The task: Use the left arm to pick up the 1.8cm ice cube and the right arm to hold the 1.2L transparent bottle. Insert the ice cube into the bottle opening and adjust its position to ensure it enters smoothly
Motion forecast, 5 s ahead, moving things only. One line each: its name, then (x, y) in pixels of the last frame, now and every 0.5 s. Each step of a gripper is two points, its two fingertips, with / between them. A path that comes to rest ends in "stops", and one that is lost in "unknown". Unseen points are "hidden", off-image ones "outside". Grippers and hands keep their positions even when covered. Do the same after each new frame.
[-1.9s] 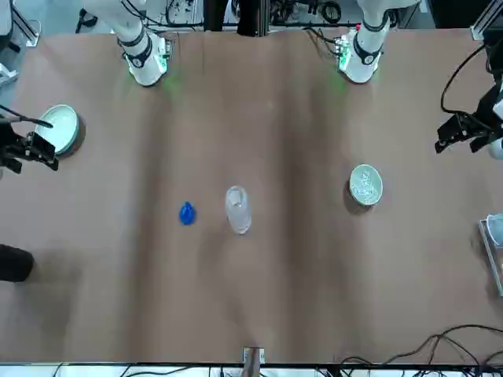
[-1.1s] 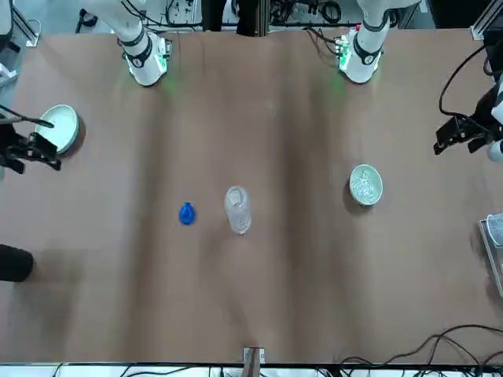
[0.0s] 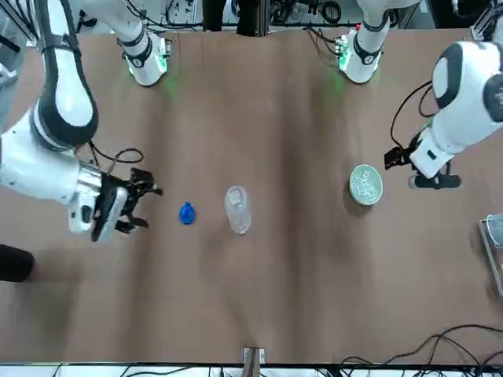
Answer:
small clear ice cube: (362, 188) (362, 188) (362, 188) (362, 188) (362, 188) (362, 188) (362, 188) (362, 188) (365, 190) (373, 190) (361, 189)
left gripper: (162, 192)/(148, 225) (187, 203)/(184, 240) (211, 194)/(211, 229) (220, 193)/(219, 225) (225, 193)/(223, 225) (229, 192)/(229, 224) (230, 193)/(233, 226) stops
right gripper: (387, 169)/(413, 169) (370, 170)/(390, 173) (362, 179)/(377, 181) (356, 182)/(370, 185) (354, 185)/(368, 188) (354, 188)/(367, 189) (356, 189)/(366, 189) (357, 189)/(365, 189) (361, 190)/(369, 190) (369, 189)/(377, 190) (355, 189)/(365, 189)

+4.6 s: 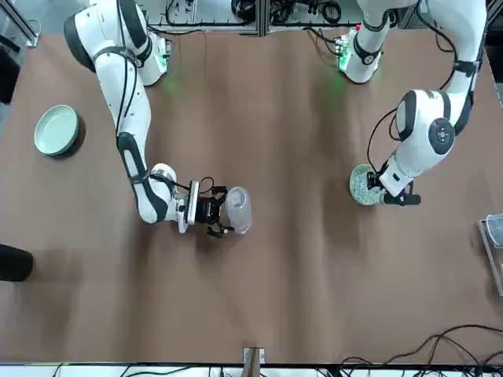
small clear ice cube: (375, 190) (357, 189) (339, 187) (306, 184) (266, 184) (245, 189) (239, 193) (239, 194) (237, 196) (236, 198) (234, 200)
right gripper: (370, 189)/(379, 190) (352, 189)/(361, 189) (333, 189)/(344, 187) (299, 186)/(311, 184) (259, 186)/(271, 184) (239, 190)/(250, 188) (234, 195)/(244, 191) (234, 196)/(243, 193) (231, 196)/(243, 193) (229, 195)/(243, 193) (239, 193)/(257, 192)

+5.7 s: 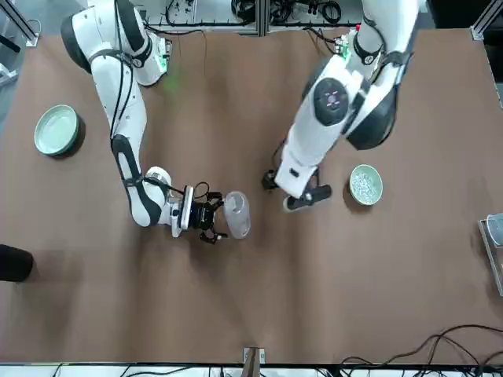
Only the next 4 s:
left gripper: (225, 202)/(228, 236) (204, 205)/(205, 239) (183, 208)/(183, 242) (163, 210)/(160, 246) (120, 203)/(104, 233) (70, 184)/(39, 200) (40, 165)/(3, 166) (41, 164)/(4, 164) (42, 163)/(5, 163)
right gripper: (266, 189)/(288, 191) (310, 173)/(336, 175) (353, 156)/(384, 158) (397, 140)/(432, 142) (404, 140)/(439, 142) (413, 138)/(448, 141) (425, 137)/(461, 141) (429, 142)/(465, 145) (433, 147)/(469, 149)

